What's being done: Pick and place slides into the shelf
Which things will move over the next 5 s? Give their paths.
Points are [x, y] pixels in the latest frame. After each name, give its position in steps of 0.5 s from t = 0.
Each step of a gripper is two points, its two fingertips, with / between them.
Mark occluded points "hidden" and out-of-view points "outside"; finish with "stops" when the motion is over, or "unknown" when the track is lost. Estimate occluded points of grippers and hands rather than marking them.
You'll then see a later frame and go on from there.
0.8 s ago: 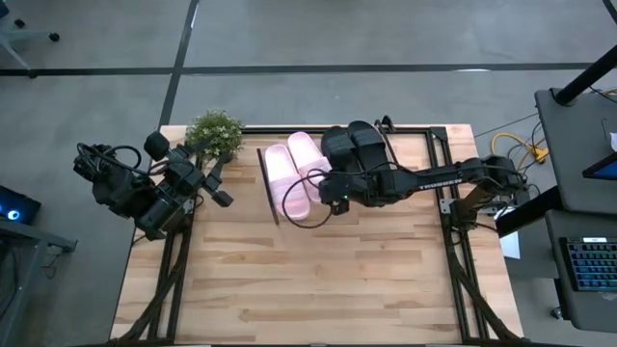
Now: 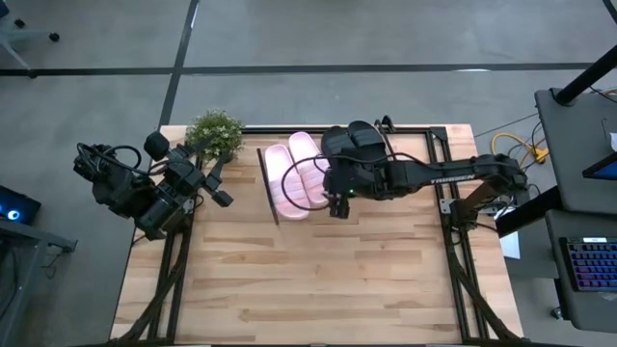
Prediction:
robot's left gripper: [217, 135]/[229, 145] [217, 135]/[229, 145] [227, 149]/[230, 157] [234, 235]/[234, 235] [233, 154]/[233, 154] [202, 156]/[202, 156] [223, 186]/[223, 186] [241, 197]/[241, 197] stops
robot's right gripper: [324, 192]/[329, 169] [302, 195]/[303, 172] [310, 175]/[307, 156] [329, 161]/[329, 161] [328, 167]/[328, 167] [329, 160]/[329, 160] [328, 159]/[328, 159] [319, 168]/[319, 168] [343, 165]/[343, 165] [358, 155]/[358, 155] [379, 171]/[379, 171]

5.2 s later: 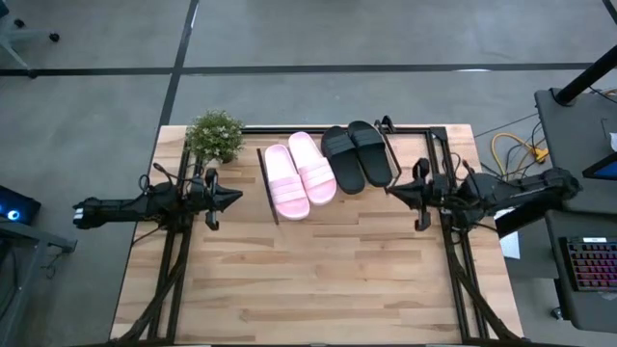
robot's right gripper: [387, 187]/[387, 187] [400, 194]/[400, 194] [400, 200]/[400, 200] [391, 203]/[391, 203] stops

